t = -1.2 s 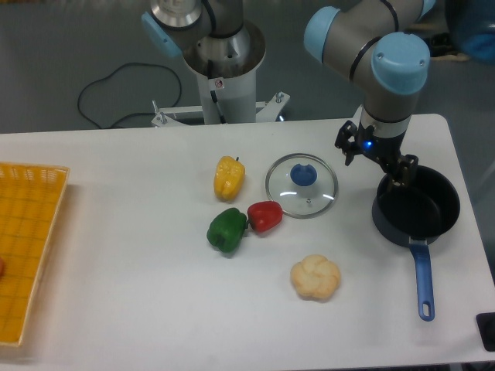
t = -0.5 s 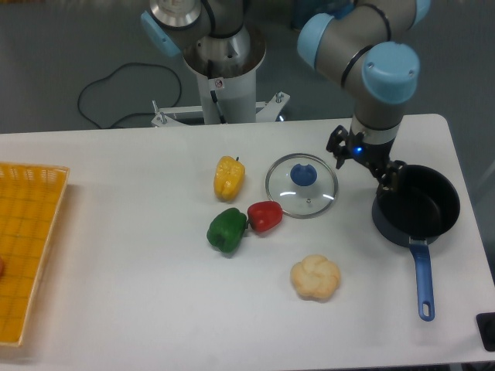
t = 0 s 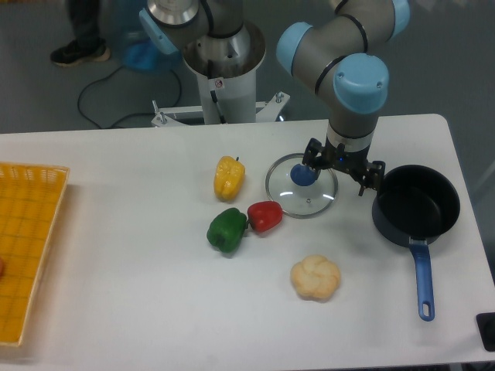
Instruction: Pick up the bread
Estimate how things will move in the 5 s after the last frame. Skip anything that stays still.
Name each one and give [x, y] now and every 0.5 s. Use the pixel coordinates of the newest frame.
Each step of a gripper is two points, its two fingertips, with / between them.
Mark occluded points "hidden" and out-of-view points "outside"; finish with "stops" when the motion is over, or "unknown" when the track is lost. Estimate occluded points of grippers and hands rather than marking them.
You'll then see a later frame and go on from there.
round bread roll: [316, 277] [316, 277] [316, 277] [316, 277] [316, 277] [316, 277] [315, 279] [315, 281] [314, 283] [318, 272] [322, 258]
gripper: [359, 192]/[319, 176] [352, 191]/[309, 184] [349, 231]/[304, 229] [352, 254]/[309, 254] [359, 262]/[318, 262] [352, 267]/[311, 267] [342, 272]/[300, 271] [335, 273]/[294, 272] [315, 274]/[315, 274] [317, 272]/[317, 272] [322, 255]/[322, 255]

